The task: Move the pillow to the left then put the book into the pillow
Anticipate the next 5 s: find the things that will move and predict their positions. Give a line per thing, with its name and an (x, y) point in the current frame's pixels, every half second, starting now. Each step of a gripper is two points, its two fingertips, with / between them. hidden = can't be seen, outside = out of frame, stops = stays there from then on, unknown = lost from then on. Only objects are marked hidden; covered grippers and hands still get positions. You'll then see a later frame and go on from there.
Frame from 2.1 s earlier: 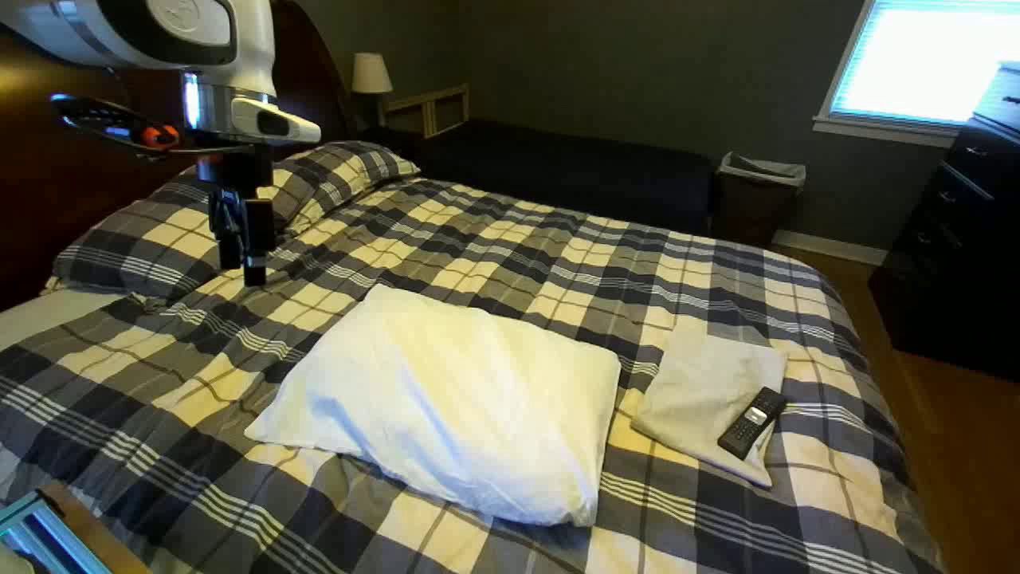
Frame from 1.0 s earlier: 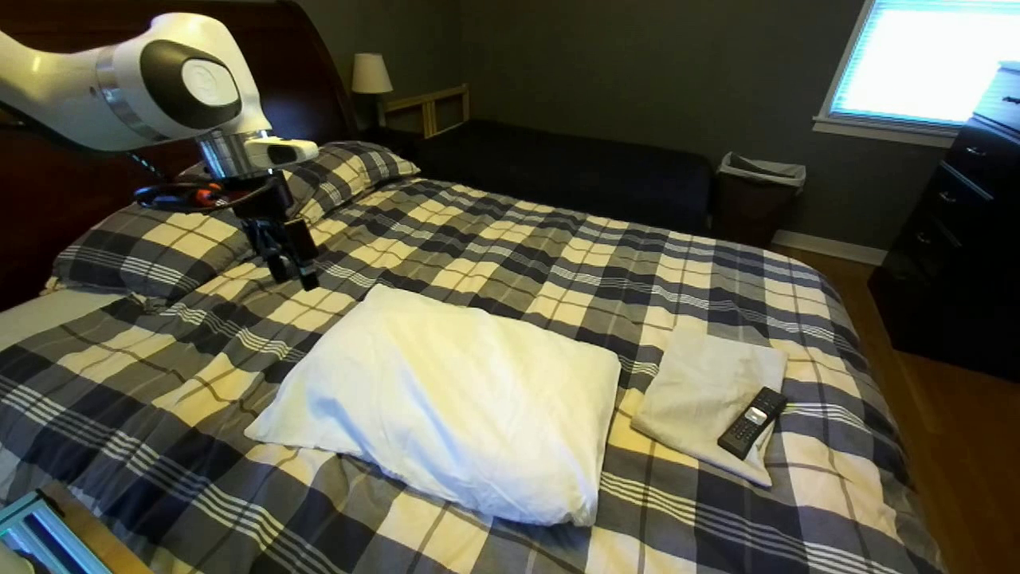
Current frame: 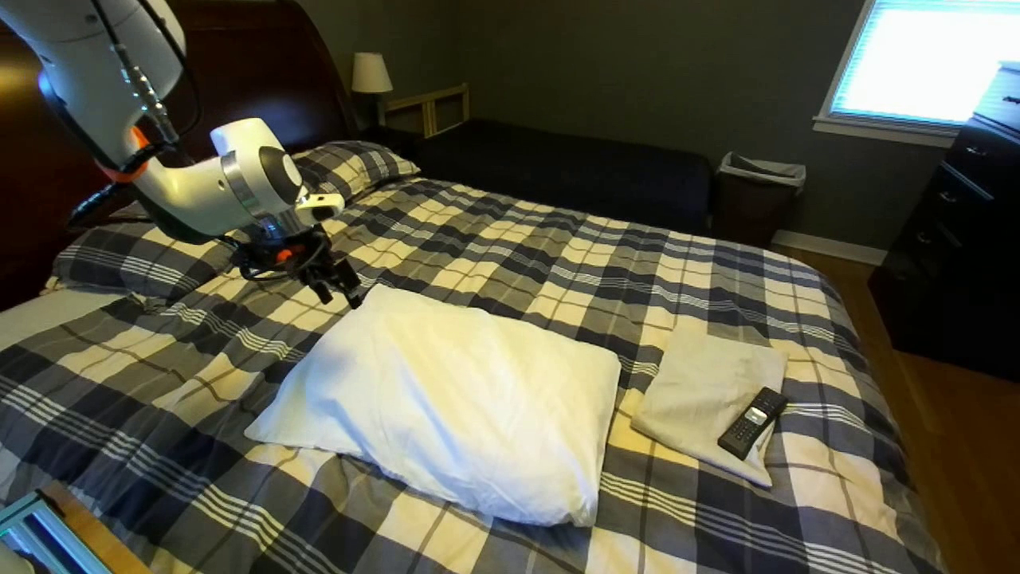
white pillow: (449, 405) (449, 405) (449, 405) (449, 405) (449, 404) (446, 400) (437, 393) (414, 382) (392, 371) (379, 369) (379, 370)
gripper: (358, 304)/(331, 300) (362, 305)/(334, 301) (362, 321)/(337, 319) (368, 330)/(343, 327) (377, 338)/(352, 334) (371, 338)/(360, 336) (362, 327)/(358, 327) (341, 310)/(337, 310) (312, 301)/(308, 301) (296, 296)/(288, 296) (321, 273)/(293, 273)

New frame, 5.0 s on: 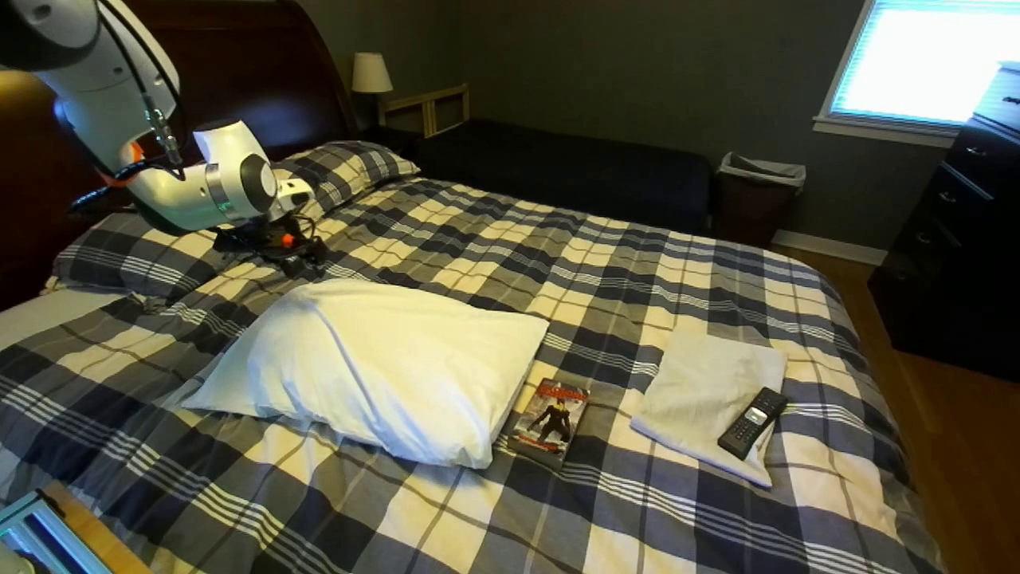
gripper: (321, 273)/(293, 273) (370, 262)/(342, 263) (398, 277)/(372, 277) (409, 280)/(384, 279) (476, 298)/(446, 300) (515, 347)/(481, 349) (540, 367)/(505, 367) (553, 383)/(515, 380) (565, 406)/(524, 402) (562, 407)/(523, 400) (558, 414)/(521, 405)

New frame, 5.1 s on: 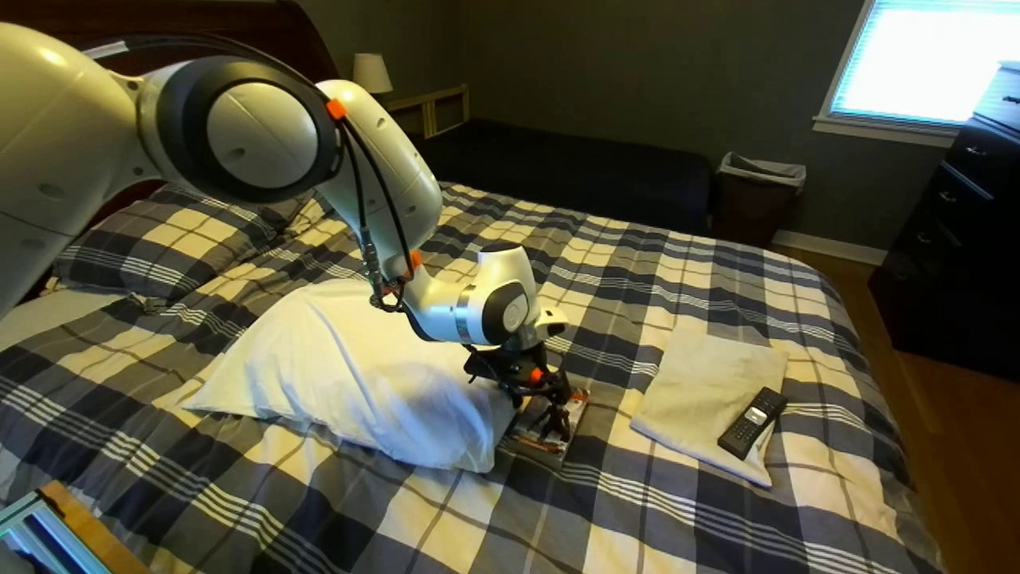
paperback book: (548, 424) (549, 425) (553, 425) (562, 426) (573, 427) (577, 418) (554, 382) (515, 348) (485, 336) (472, 340) (470, 341)
gripper: (558, 415)/(521, 405) (563, 417)/(526, 409) (565, 419)/(532, 413) (562, 413)/(543, 410) (575, 412)/(559, 410) (581, 400)/(566, 398) (558, 367)/(543, 365) (516, 331)/(502, 330) (482, 318)/(463, 317) (509, 290)/(472, 289) (523, 271)/(484, 267)

